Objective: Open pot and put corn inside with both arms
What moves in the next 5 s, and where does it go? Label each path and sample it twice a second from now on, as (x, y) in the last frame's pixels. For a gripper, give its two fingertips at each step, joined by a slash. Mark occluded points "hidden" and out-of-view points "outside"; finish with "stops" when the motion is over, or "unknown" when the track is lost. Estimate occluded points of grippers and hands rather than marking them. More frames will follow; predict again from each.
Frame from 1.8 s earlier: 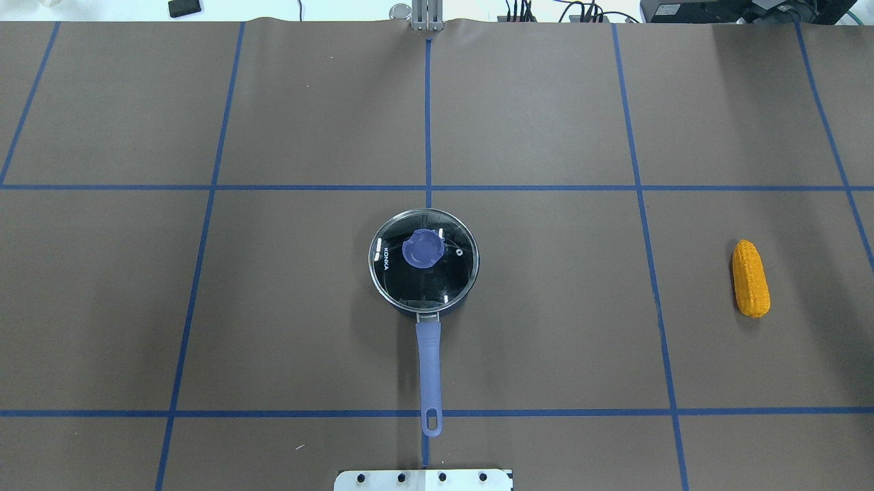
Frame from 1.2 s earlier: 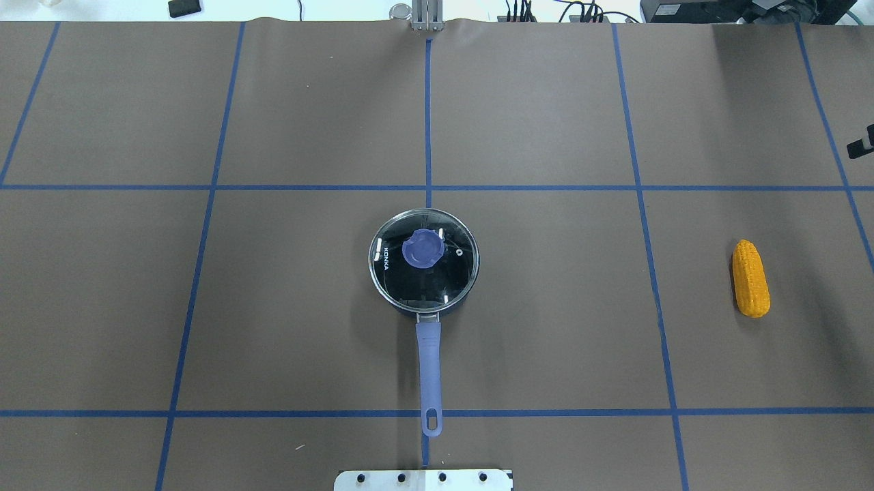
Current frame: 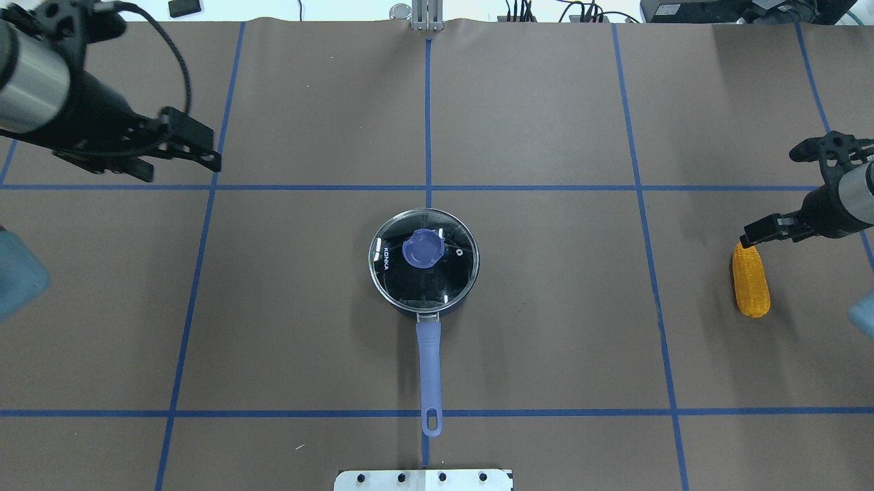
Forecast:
glass lid with blue knob: (423, 259) (423, 259) (423, 259) (423, 259) (423, 259) (423, 259) (423, 259) (423, 259) (421, 258) (391, 245) (361, 232)
yellow corn cob: (750, 278) (750, 278) (750, 278) (751, 278) (752, 278) (752, 277) (749, 262) (746, 247) (740, 232) (703, 216) (666, 199)
robot's left gripper: (153, 173)/(215, 164) (273, 222)/(338, 212) (327, 232)/(391, 222) (361, 236)/(423, 226) (378, 232)/(437, 221) (389, 228)/(446, 218) (390, 233)/(446, 224) (398, 248)/(453, 240) (407, 251)/(448, 246) (409, 249)/(448, 244) (352, 224)/(393, 222)
robot's right gripper: (743, 242)/(790, 236) (727, 257)/(773, 252) (721, 267)/(766, 261) (730, 275)/(776, 268) (731, 278)/(769, 271) (737, 277)/(755, 274) (732, 271)/(750, 268) (729, 248)/(747, 247) (726, 231)/(743, 231) (714, 218)/(732, 218) (658, 195)/(676, 198)

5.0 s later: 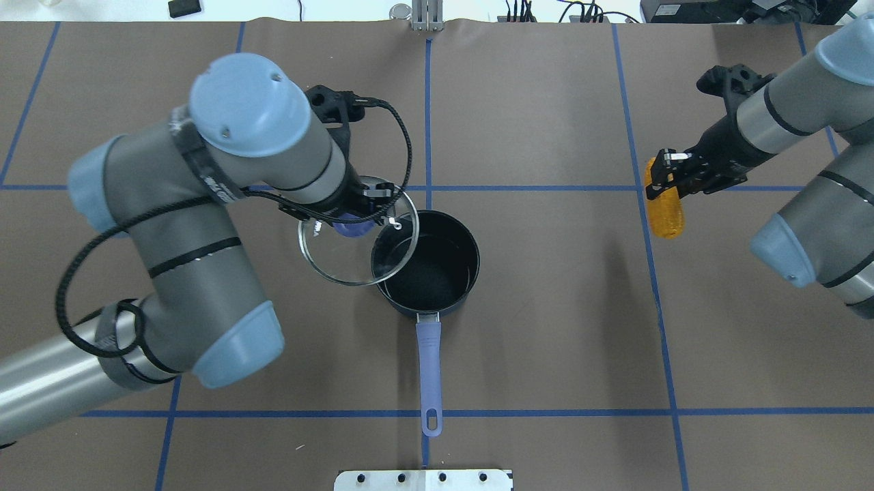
glass lid with blue knob: (358, 230) (263, 212) (177, 200) (113, 207) (78, 230) (57, 247) (54, 252) (64, 254) stops
yellow corn cob: (662, 198) (596, 204) (531, 221) (479, 249) (453, 251) (441, 250) (439, 253) (436, 263) (437, 269) (441, 271) (445, 273)
robot's left gripper: (342, 221)/(383, 219) (240, 191)/(279, 196) (148, 185)/(183, 194) (87, 194)/(117, 205) (52, 217)/(81, 229) (31, 235)/(59, 247) (29, 239)/(57, 250) (32, 237)/(60, 249) (29, 234)/(63, 248) (26, 232)/(64, 249) (11, 226)/(49, 242)
robot's right gripper: (650, 195)/(669, 198) (580, 194)/(600, 199) (514, 210)/(536, 216) (464, 245)/(486, 250) (437, 244)/(459, 249) (431, 239)/(452, 244) (430, 241)/(451, 246) (427, 251)/(448, 256) (423, 262)/(444, 266) (417, 259)/(450, 264) (425, 207)/(479, 217)

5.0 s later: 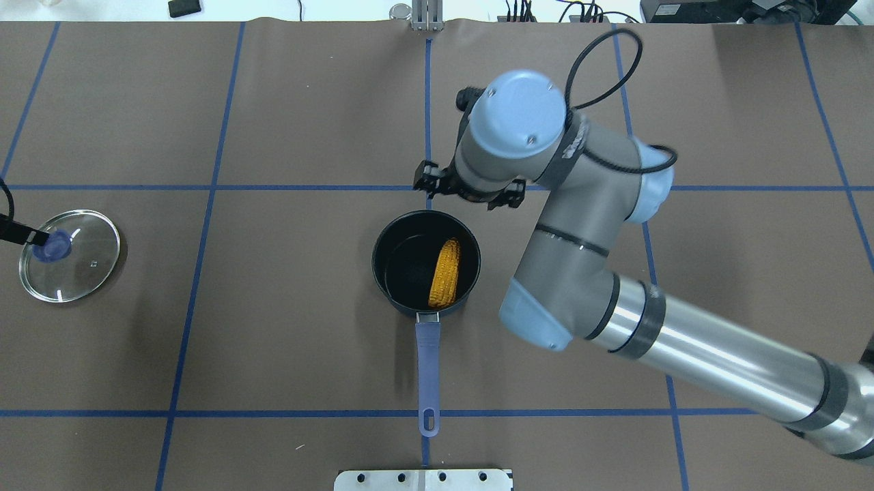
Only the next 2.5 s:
robot's left gripper: (7, 224)/(45, 241) outside outside outside outside outside
robot's right gripper: (432, 198)/(486, 208) (566, 103)/(621, 107) (736, 90)/(787, 88) (868, 115)/outside outside outside

